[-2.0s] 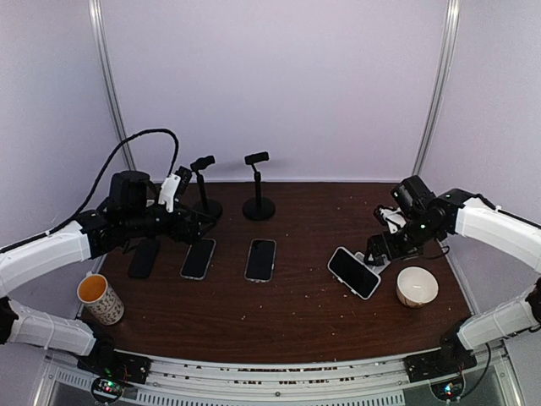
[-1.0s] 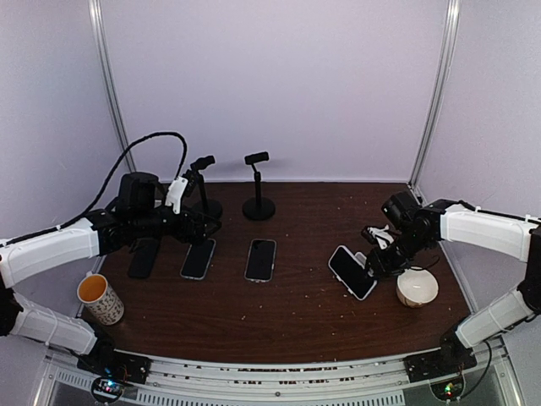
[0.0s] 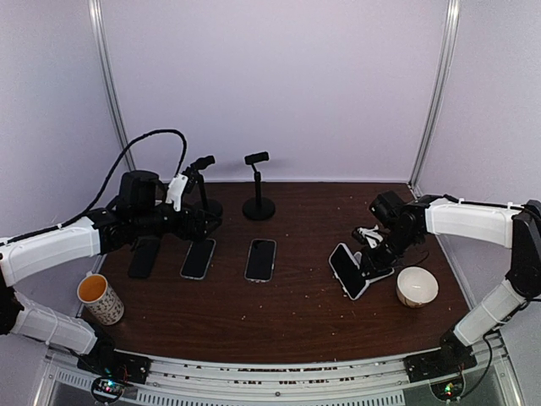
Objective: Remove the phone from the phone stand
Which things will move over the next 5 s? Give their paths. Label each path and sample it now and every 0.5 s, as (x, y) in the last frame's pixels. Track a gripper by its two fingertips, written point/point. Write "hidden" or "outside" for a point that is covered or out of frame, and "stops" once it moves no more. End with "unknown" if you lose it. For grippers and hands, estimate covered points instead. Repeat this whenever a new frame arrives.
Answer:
phone in white case: (349, 271) (349, 247) (313, 244) (305, 246) (310, 253) (314, 257) stops
white folding phone stand: (364, 272) (364, 272) (364, 272) (364, 272) (364, 272) (364, 272) (364, 272) (368, 271) (378, 267) stops
robot's left gripper: (197, 211)/(221, 221) (193, 207)/(218, 218) (191, 206)/(215, 216) (189, 208)/(214, 219) (188, 208)/(213, 219) (188, 208)/(213, 218) (188, 208)/(213, 218) (188, 208)/(214, 218) (188, 208)/(213, 218) (188, 207)/(213, 217) (183, 205)/(209, 215)
robot's right gripper: (359, 279)/(361, 279) (360, 260)/(362, 260) (322, 255)/(324, 256) (310, 257)/(312, 257) (315, 263)/(318, 264) (317, 263)/(327, 266) (321, 259)/(336, 263) (339, 269)/(355, 273) (355, 254)/(376, 260) (360, 223)/(393, 237) (357, 246)/(390, 260)

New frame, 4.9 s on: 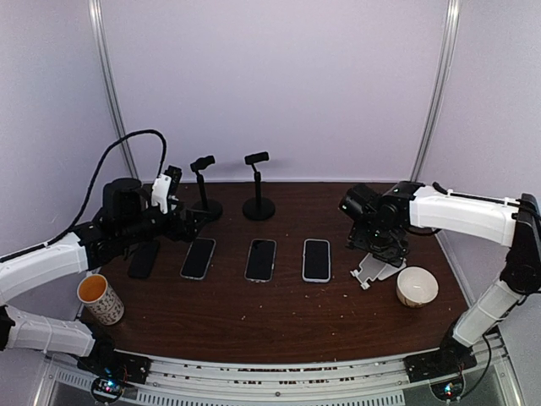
white folding phone stand: (378, 267) (378, 267) (378, 267) (378, 268) (380, 267) (380, 244) (360, 217) (327, 192) (314, 191) (314, 198) (313, 202)
robot's right gripper: (358, 246)/(390, 259) (356, 251)/(386, 267) (361, 258)/(389, 274) (367, 256)/(392, 273) (372, 255)/(391, 267) (373, 229)/(394, 236) (356, 201)/(377, 204) (313, 172)/(332, 171) (305, 187)/(321, 185) (305, 189)/(320, 189) (305, 192)/(321, 193)

